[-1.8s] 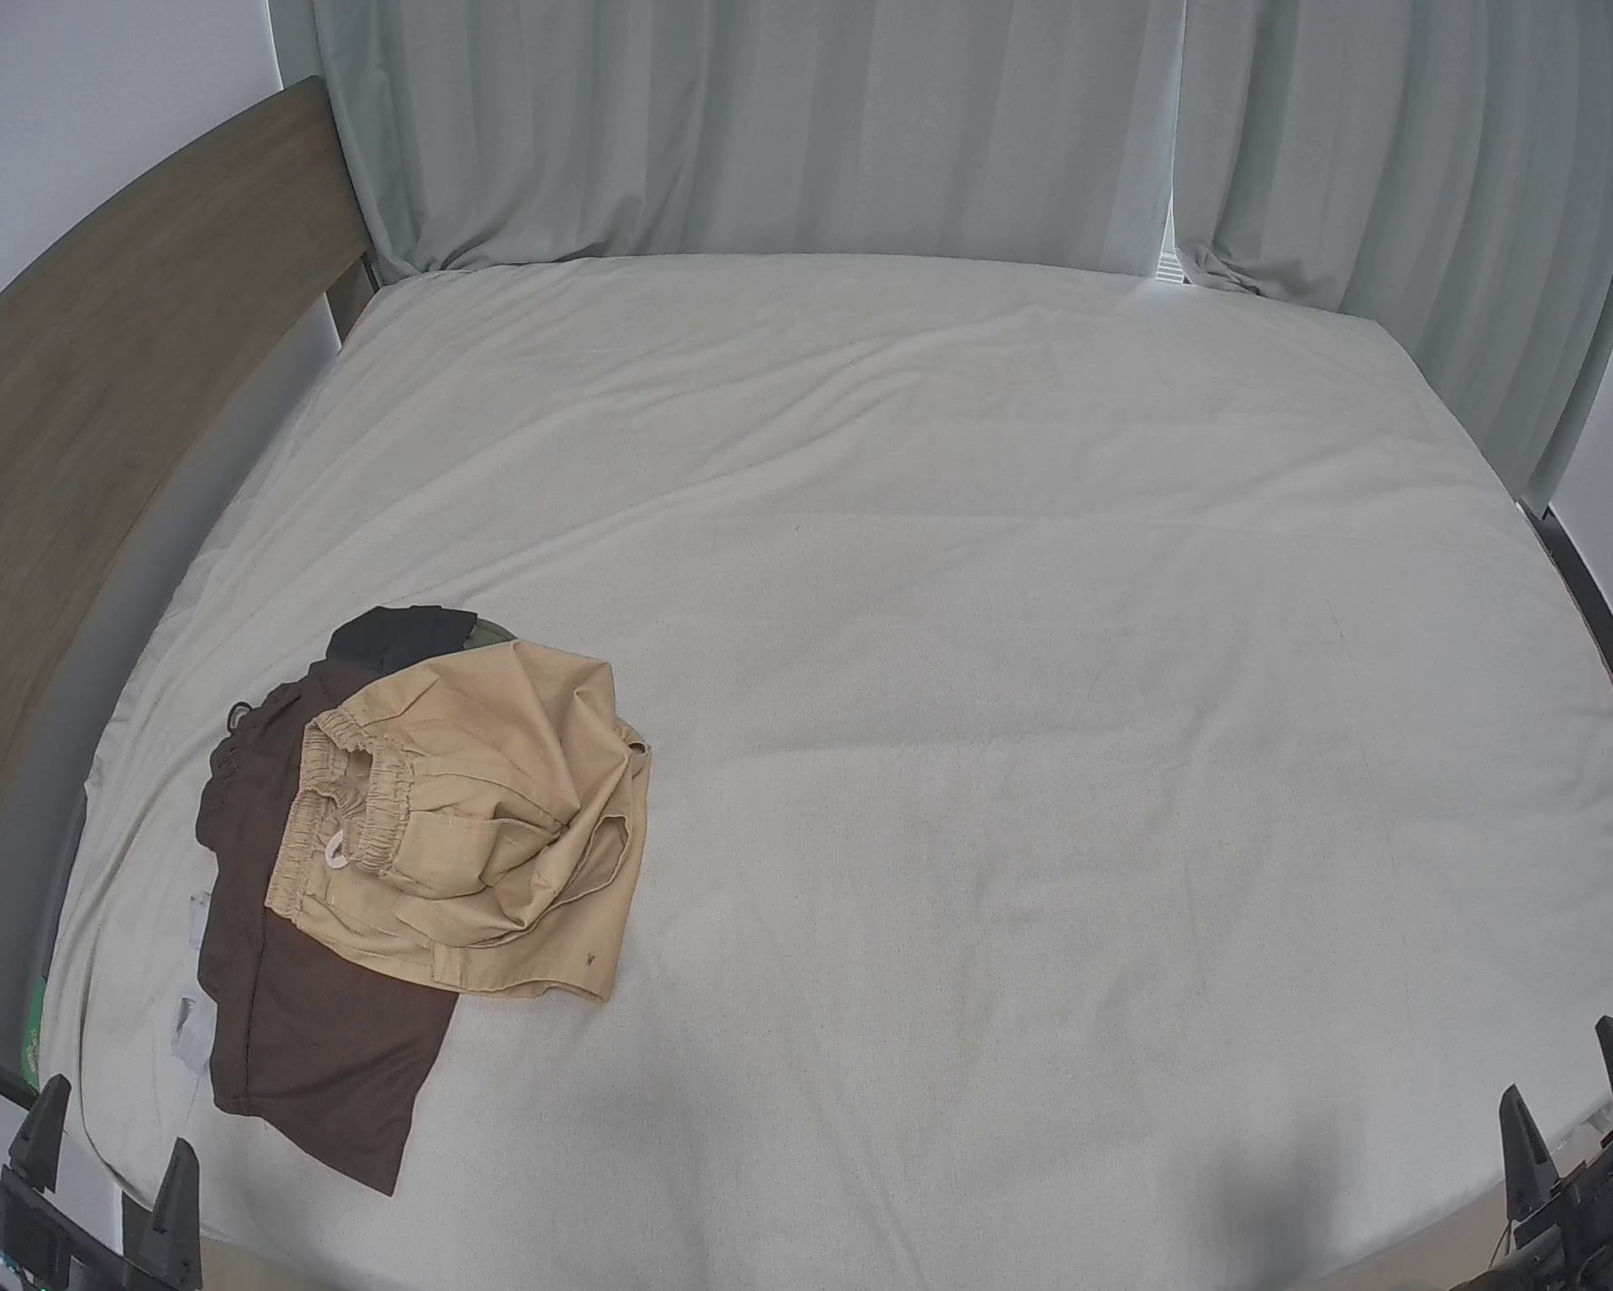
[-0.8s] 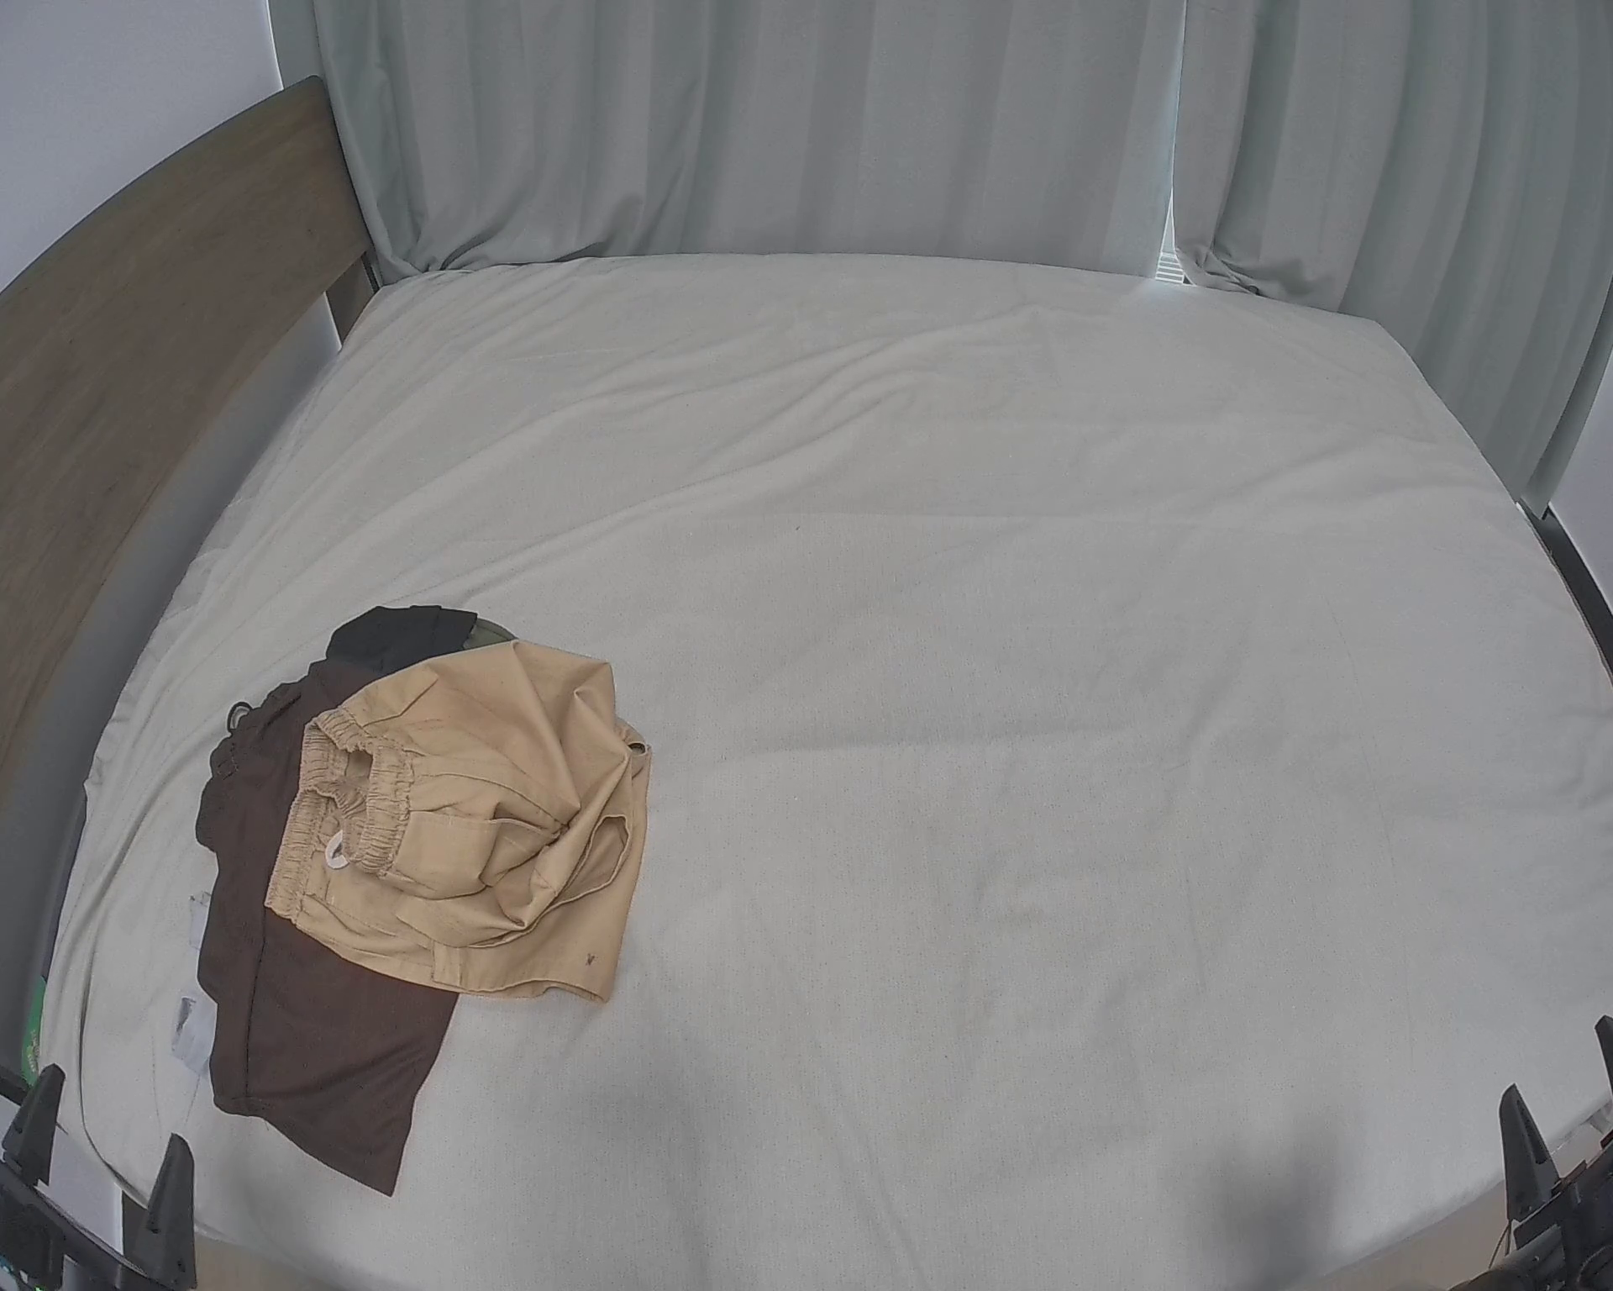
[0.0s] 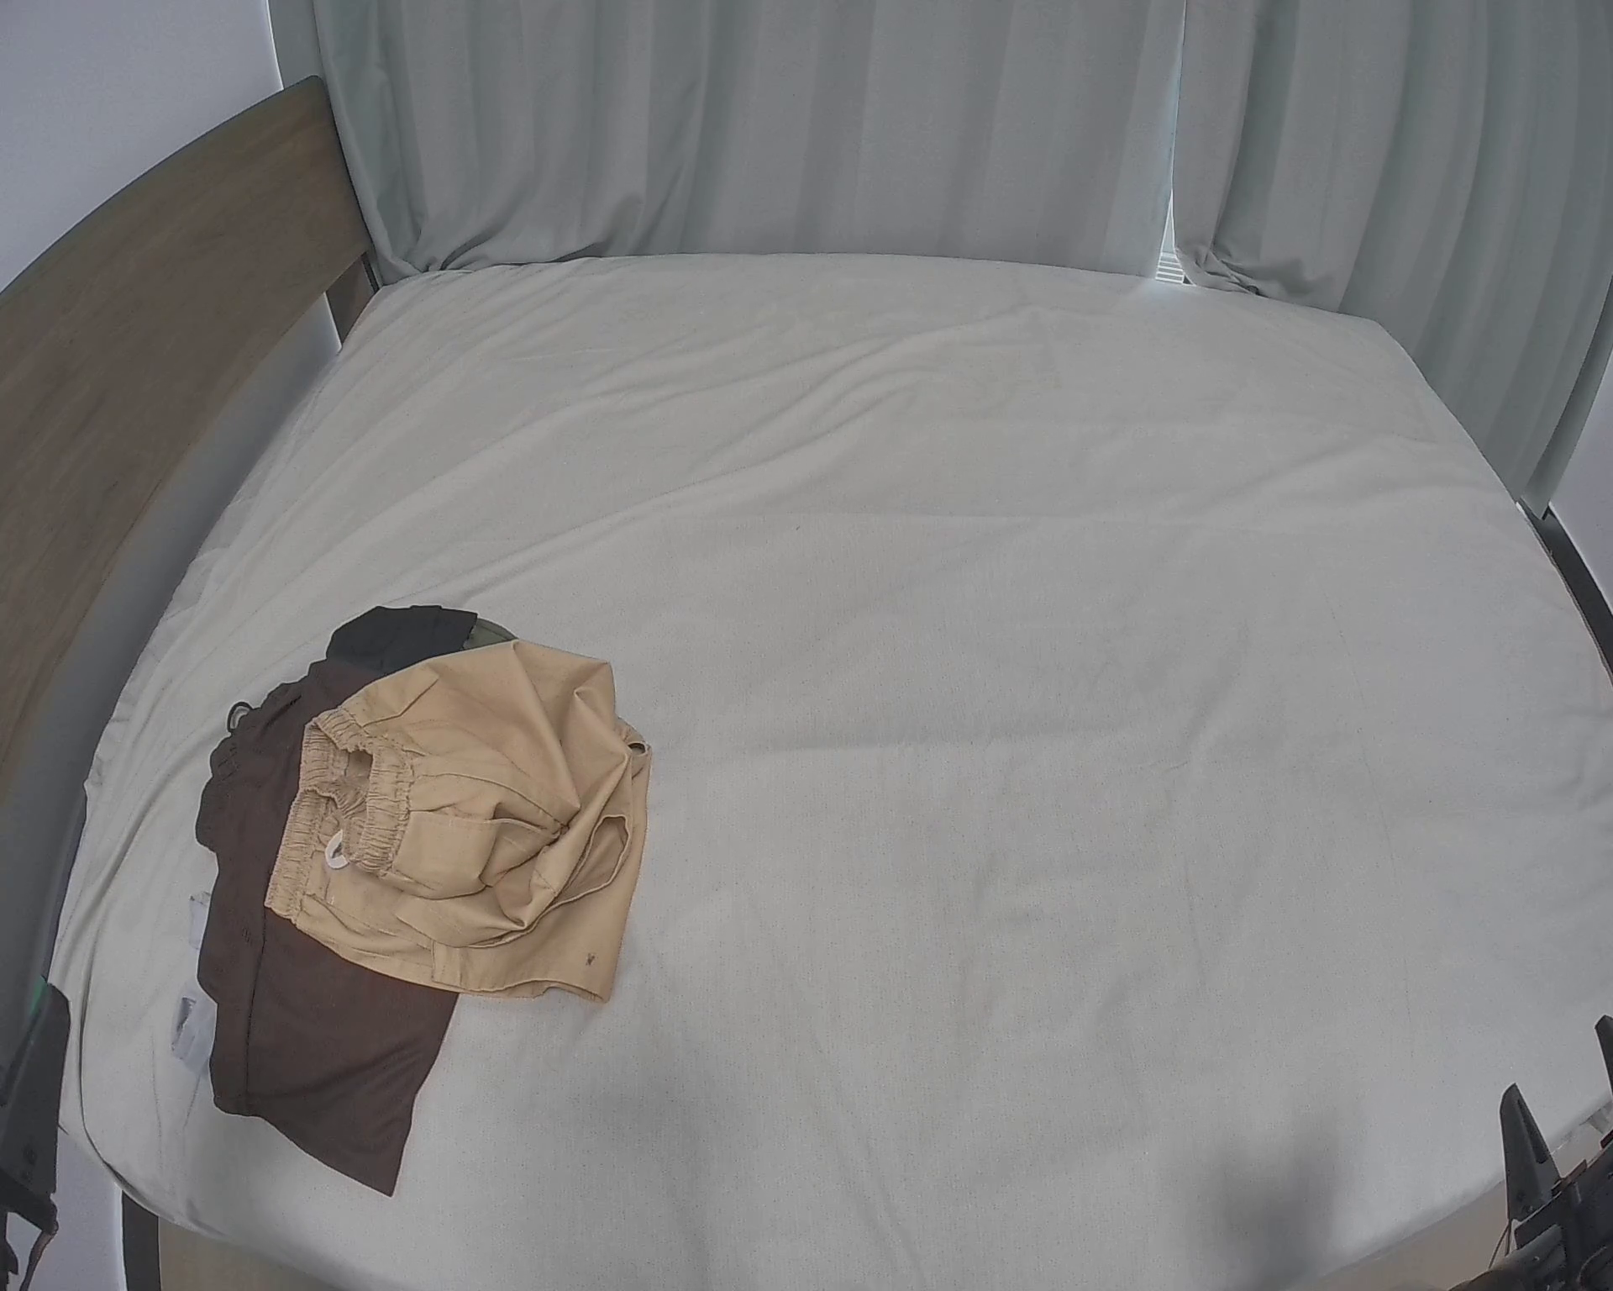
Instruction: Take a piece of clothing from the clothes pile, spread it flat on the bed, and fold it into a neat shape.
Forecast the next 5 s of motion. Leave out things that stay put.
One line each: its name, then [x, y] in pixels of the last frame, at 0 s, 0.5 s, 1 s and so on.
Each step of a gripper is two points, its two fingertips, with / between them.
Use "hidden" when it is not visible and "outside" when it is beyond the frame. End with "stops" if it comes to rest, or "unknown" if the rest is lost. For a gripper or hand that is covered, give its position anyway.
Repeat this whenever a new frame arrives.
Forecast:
robot's left gripper: outside/[57, 989] [76, 887]/[141, 949] [158, 861]/[215, 902] [228, 844]/[277, 863] [248, 797]/[300, 793] [279, 766]/[334, 753] [318, 764]/[375, 748] [339, 793]/[400, 784] [356, 784]/[417, 781] [407, 802]/[470, 804] [416, 798]/[477, 802]

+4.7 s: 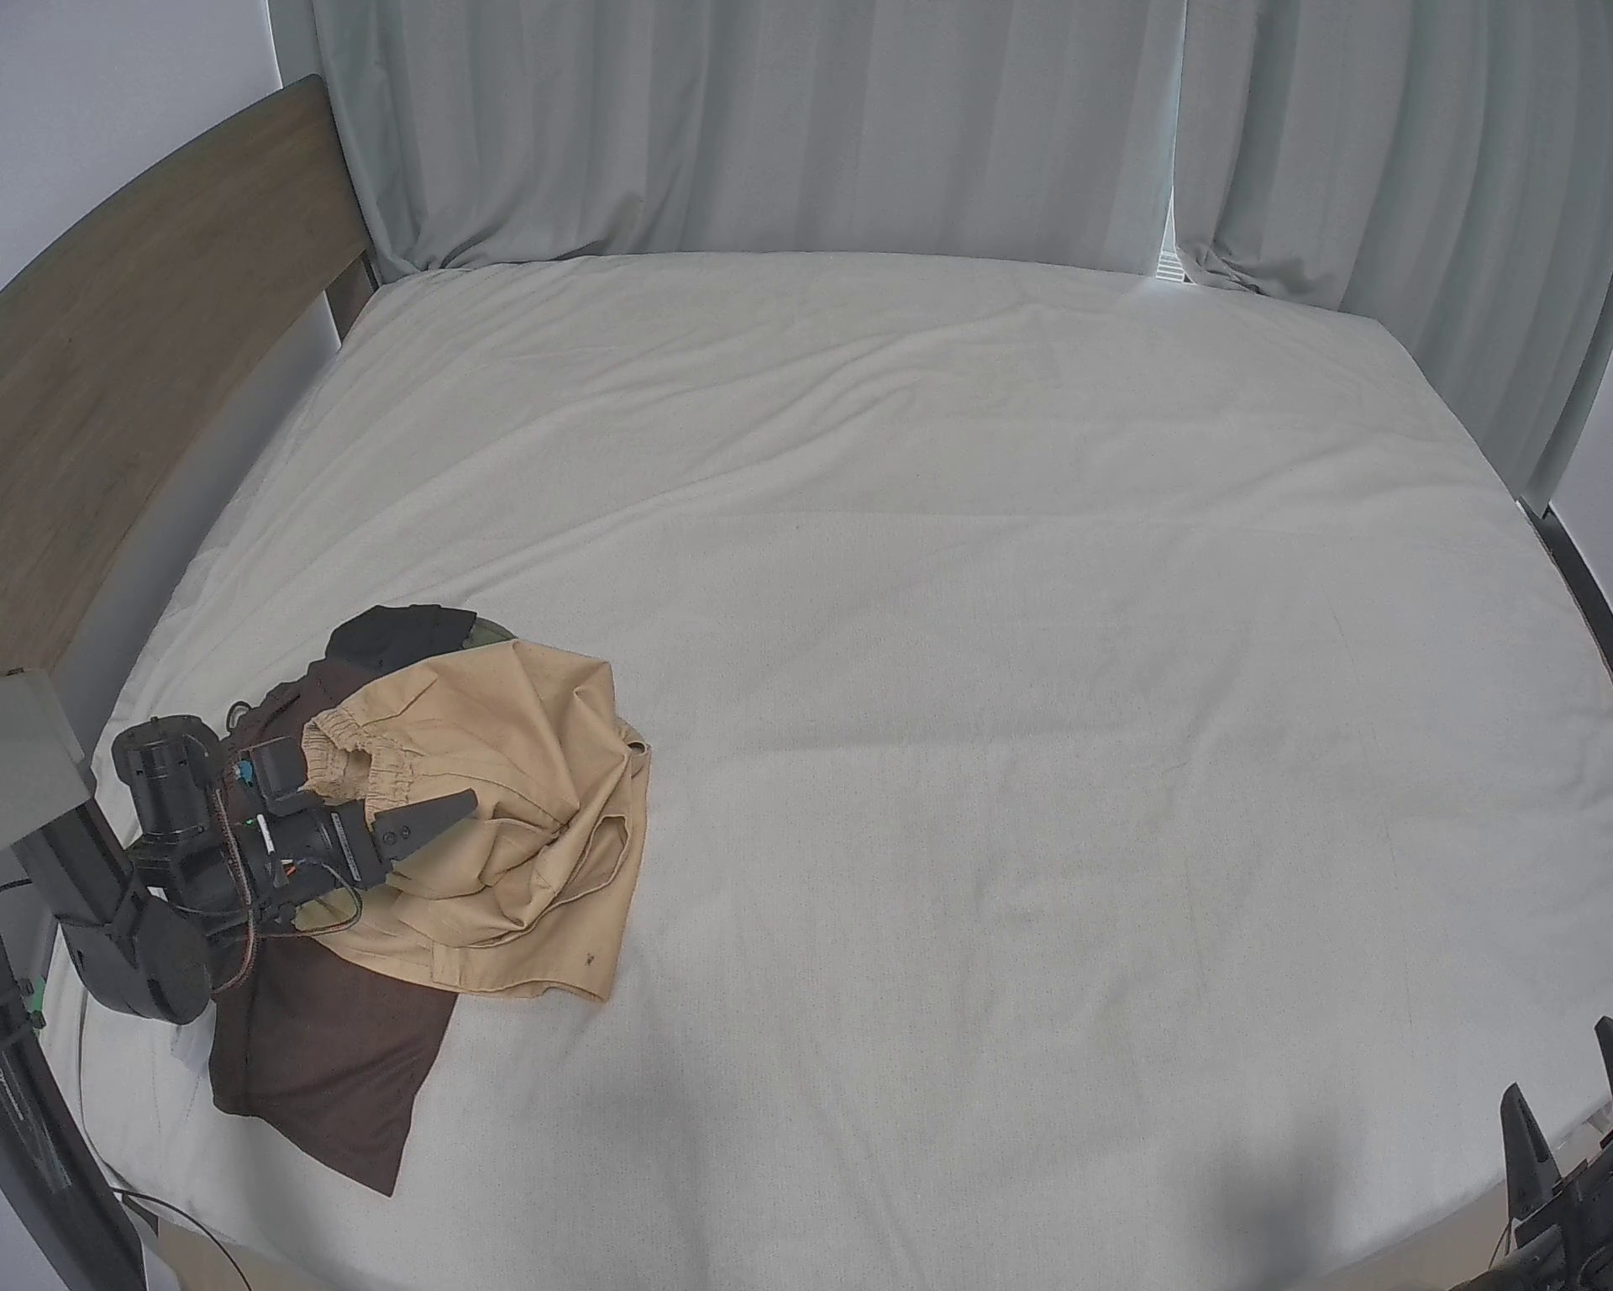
tan drawstring shorts: [474, 827] [476, 827] [479, 824] [485, 818] [488, 817] [492, 813] [499, 797] [532, 785] [599, 789] [718, 823] [903, 878]
robot's left gripper: [411, 801]/[474, 803] [435, 805]/[459, 806] [450, 800]/[453, 799] [440, 761]/[442, 758] [442, 763]/[444, 761] [441, 691]/[443, 686] [439, 577]/[440, 569] [503, 520]/[503, 511] [571, 479]/[571, 469] [728, 542]/[729, 531] [1013, 642]/[1017, 633]

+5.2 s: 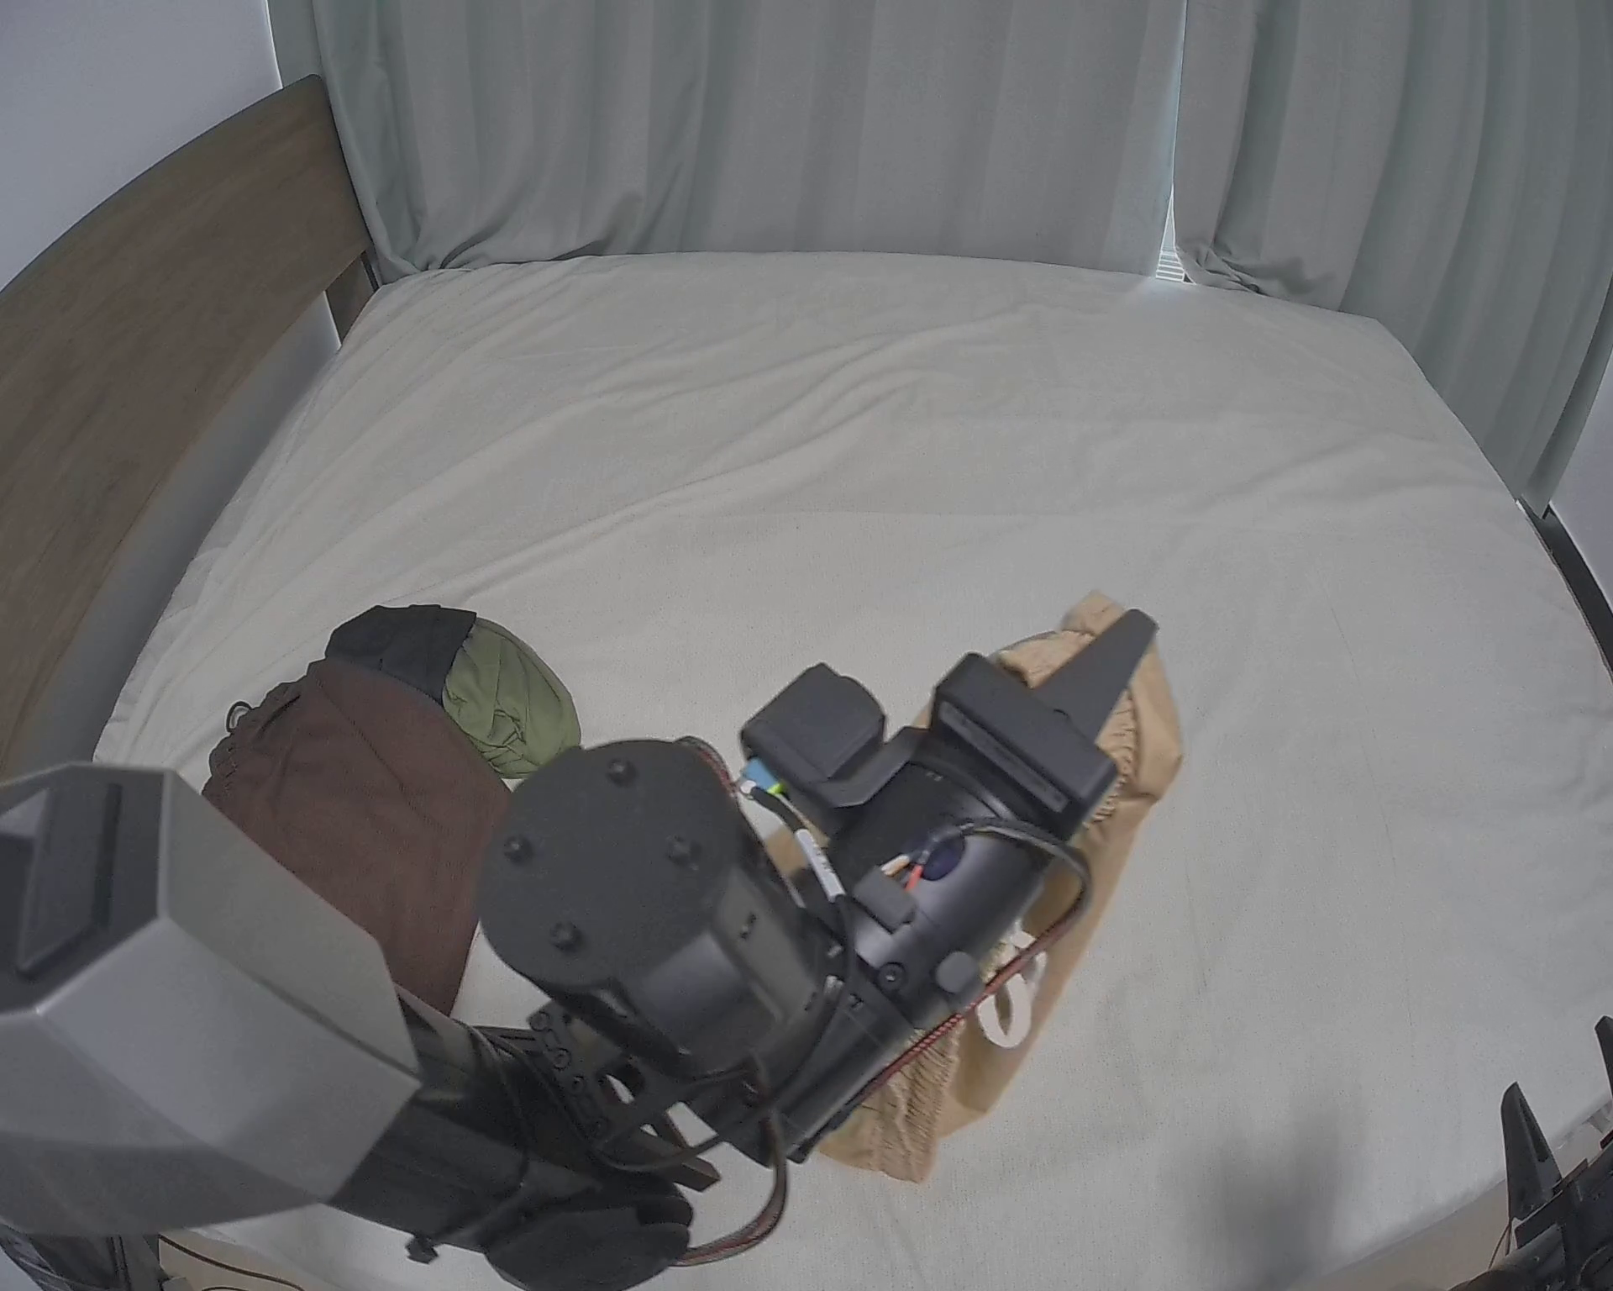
tan drawstring shorts: [978, 900] [1190, 890] [1240, 726] [1025, 813] [902, 872] [872, 875] [864, 895] [842, 890] [834, 885] [823, 879] [815, 876]
robot's left gripper: [1139, 637]/[1145, 628] [1379, 548]/[1386, 538] [1285, 159]/[1285, 140] [1045, 602]/[1048, 591] [882, 696]/[885, 688] [737, 704]/[740, 697] [679, 797]/[684, 792] [601, 748]/[606, 744] [587, 744]/[591, 739] [596, 730]/[601, 726] [551, 709]/[555, 705]

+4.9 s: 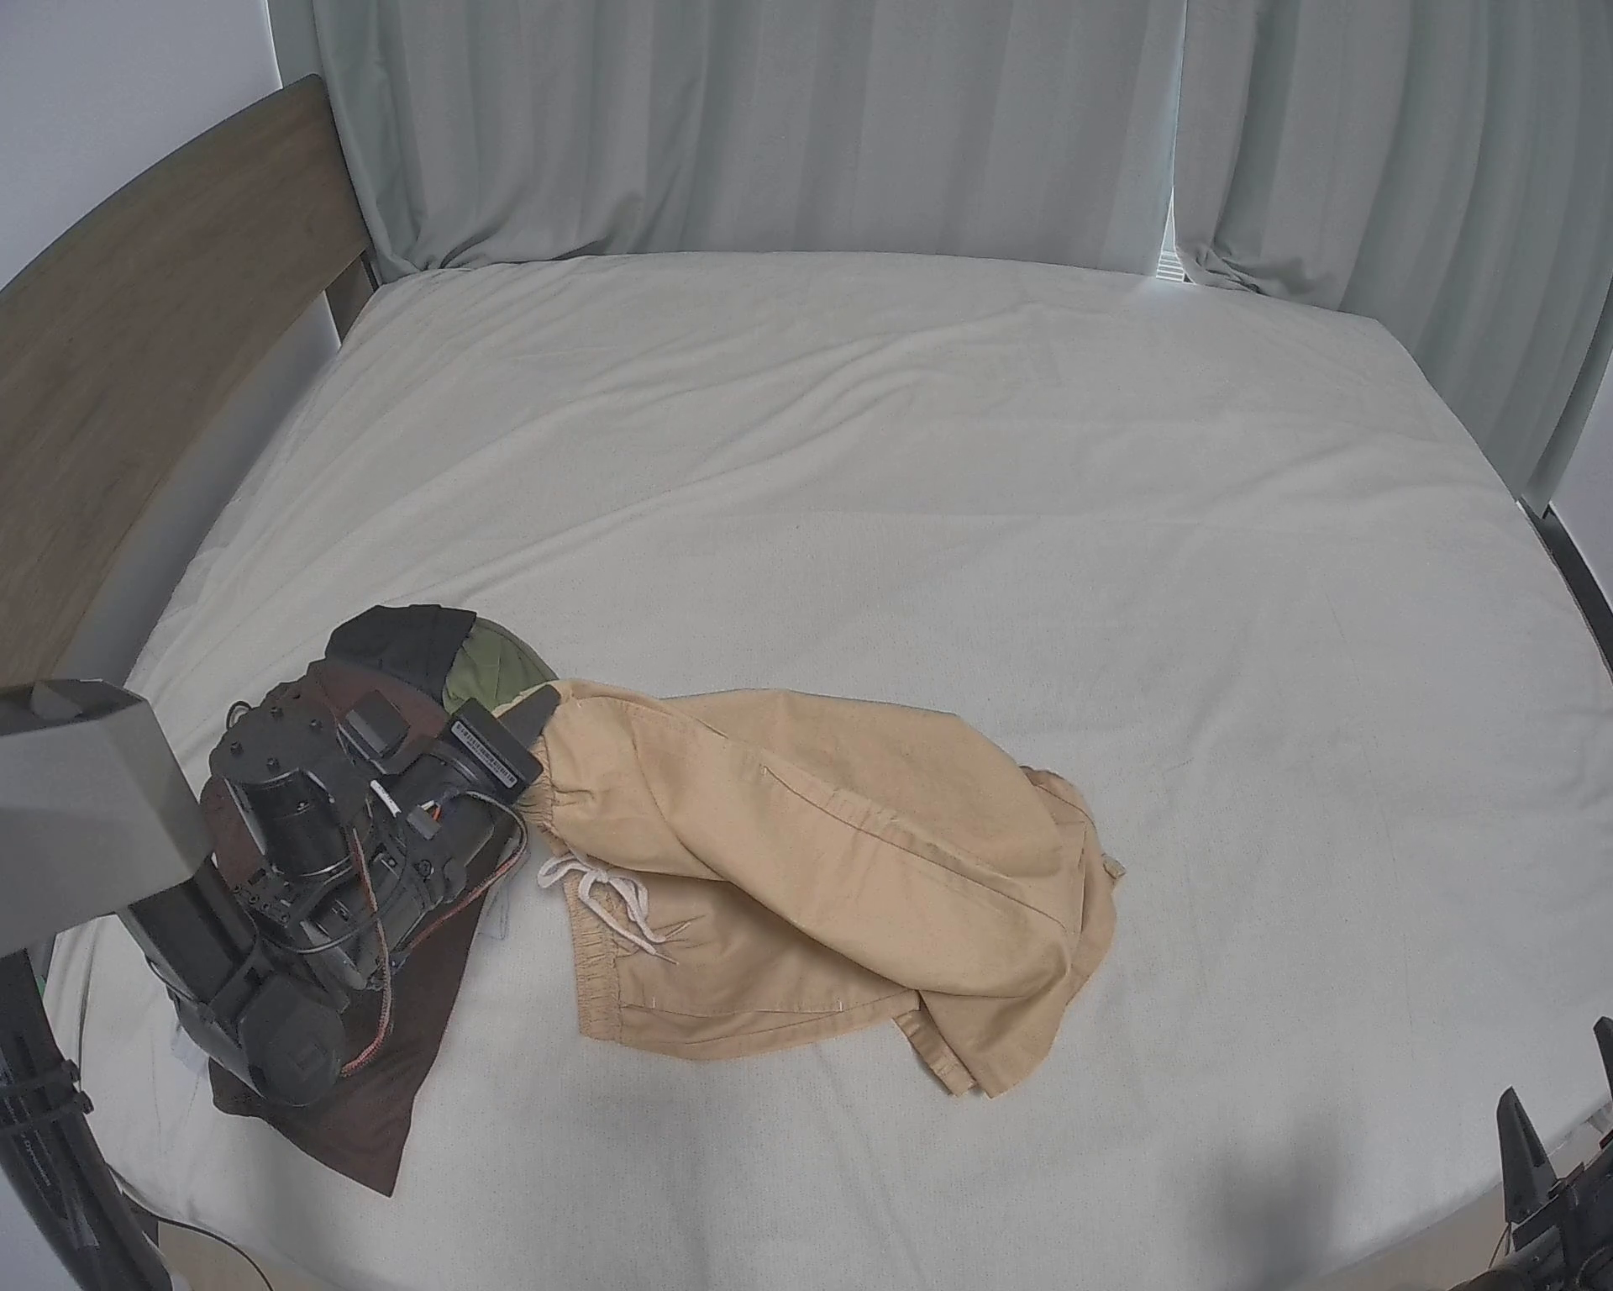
robot's left gripper: [550, 704]/[554, 699] [553, 720]/[557, 715] [556, 726]/[560, 721] [563, 731]/[568, 726] [576, 737]/[580, 733] [572, 734]/[577, 730] [569, 731]/[575, 727] [551, 721]/[556, 717] [522, 705]/[526, 701] stops
robot's right gripper: [1509, 1090]/[1600, 1022] [1508, 1093]/[1598, 1020] [1508, 1093]/[1598, 1020] [1478, 1108]/[1570, 1030] outside [1595, 846]/[1611, 779] [1423, 862]/[1440, 772] [1261, 818]/[1302, 779] [1150, 880]/[1205, 860] [1092, 927]/[1155, 910] [1045, 953]/[1110, 945]

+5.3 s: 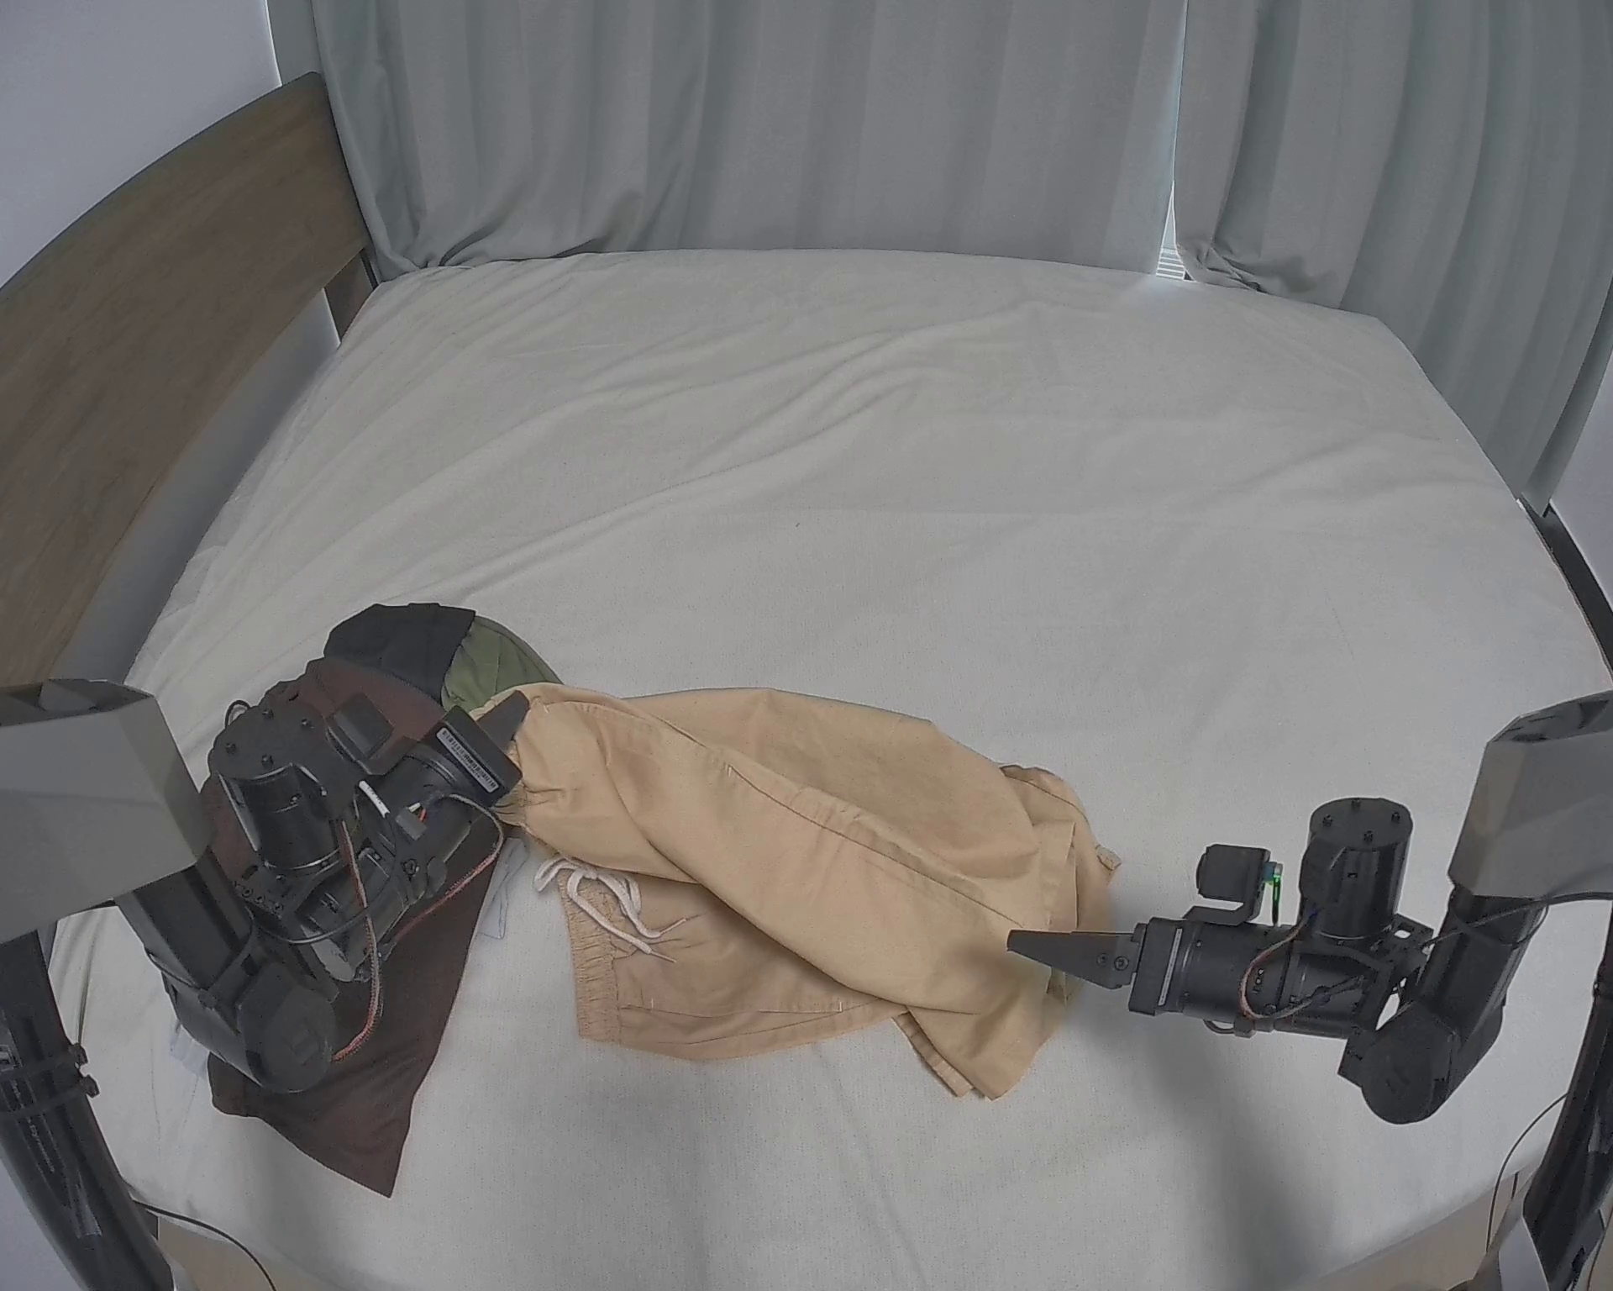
robot's right gripper: [1013, 935]/[1074, 934] [989, 980]/[1054, 982] [948, 995]/[1016, 999] [959, 938]/[1022, 944] [1021, 850]/[1073, 858] [1001, 885]/[1048, 889] [1075, 819]/[1078, 820] [1136, 746]/[1137, 748] [1116, 788]/[1123, 794] [1057, 803]/[1099, 830] [1025, 824]/[1070, 846]

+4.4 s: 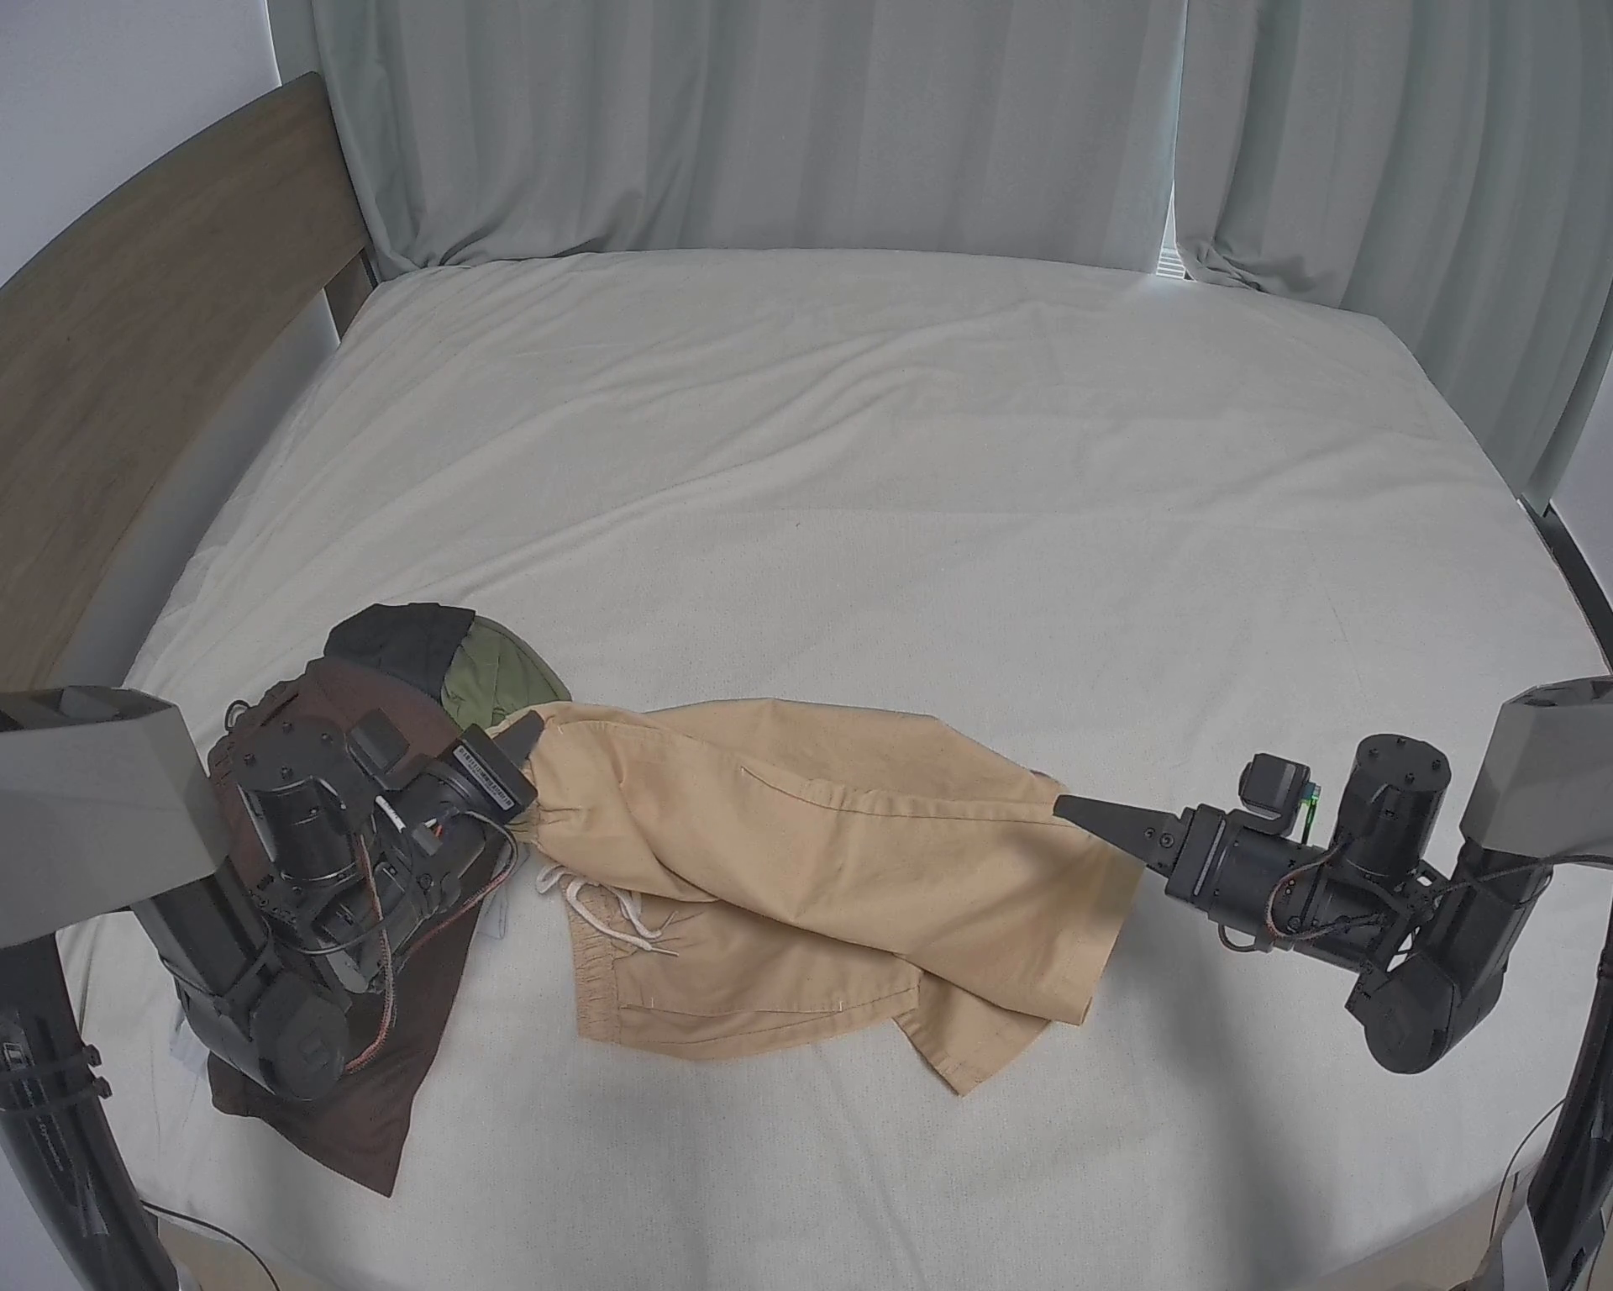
tan drawstring shorts: [824, 875] [823, 875] [822, 875] [825, 873] [833, 867] [841, 858] [844, 847] [846, 836] [849, 826] [858, 813] [868, 798]
robot's left gripper: [534, 729]/[539, 725] [533, 727]/[538, 723] [533, 725]/[538, 721] [534, 724]/[539, 720] [568, 705]/[573, 701] [555, 704]/[562, 703] [535, 674]/[543, 674] [506, 653]/[514, 653] [500, 655]/[507, 655] stops
robot's right gripper: [1060, 802]/[1103, 829] [1026, 821]/[1071, 844] [1024, 829]/[1063, 849] [1044, 845]/[1046, 846] [1055, 812]/[1057, 813] [1094, 755]/[1096, 756] [1114, 733]/[1115, 733] [1143, 696]/[1143, 696] [1172, 668]/[1173, 668] [1215, 624]/[1217, 624] [1245, 594]/[1246, 595]

